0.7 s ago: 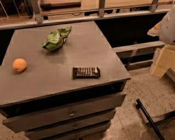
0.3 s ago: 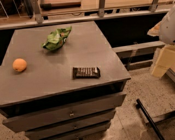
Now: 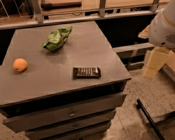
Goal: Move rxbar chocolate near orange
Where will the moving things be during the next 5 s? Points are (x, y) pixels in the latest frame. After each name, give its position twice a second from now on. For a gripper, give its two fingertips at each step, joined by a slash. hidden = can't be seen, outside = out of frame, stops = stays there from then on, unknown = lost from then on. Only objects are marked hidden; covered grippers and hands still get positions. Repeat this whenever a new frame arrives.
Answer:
robot gripper with tan fingers: (146, 80)/(139, 36) (121, 84)/(113, 43) (111, 85)/(102, 46) (107, 85)/(98, 47) (103, 84)/(96, 49) (98, 83)/(93, 51) (95, 83)/(91, 55) (92, 82)/(90, 59) (90, 81)/(88, 63) (89, 78)/(89, 68) (89, 79)/(89, 69)

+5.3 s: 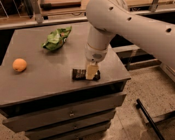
black chocolate rxbar: (86, 75) (83, 71) (74, 66) (62, 62) (49, 61) (42, 60) (41, 59) (42, 62) (43, 64) stops
robot gripper with tan fingers: (89, 79)/(89, 69) (86, 76)/(85, 66) (77, 72)/(76, 62) (65, 67)/(64, 57) (53, 65)/(51, 55) (46, 63)/(44, 54) (45, 63)/(43, 54) (45, 66)/(44, 57) (46, 68)/(45, 59) stops

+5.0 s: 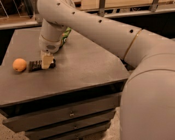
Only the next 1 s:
robot gripper with tan fingers: (45, 69)/(44, 59) (50, 71)/(46, 48) (57, 67)/(52, 40)

